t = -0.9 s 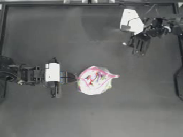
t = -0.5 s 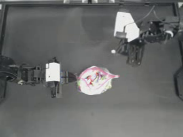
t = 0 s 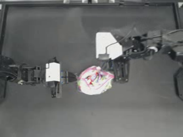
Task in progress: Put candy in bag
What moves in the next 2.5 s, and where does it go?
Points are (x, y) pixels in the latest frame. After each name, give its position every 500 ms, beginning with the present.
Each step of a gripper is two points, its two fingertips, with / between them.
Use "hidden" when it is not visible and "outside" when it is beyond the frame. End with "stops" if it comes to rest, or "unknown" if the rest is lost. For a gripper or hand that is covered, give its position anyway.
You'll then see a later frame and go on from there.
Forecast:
small white wrapped candy: (99, 68) (91, 77) (90, 80) stops
right gripper: (100, 70)/(100, 67) (93, 78)/(92, 75) (91, 81)/(90, 78) (91, 85)/(90, 74) (91, 86)/(90, 70) (94, 85)/(95, 65)

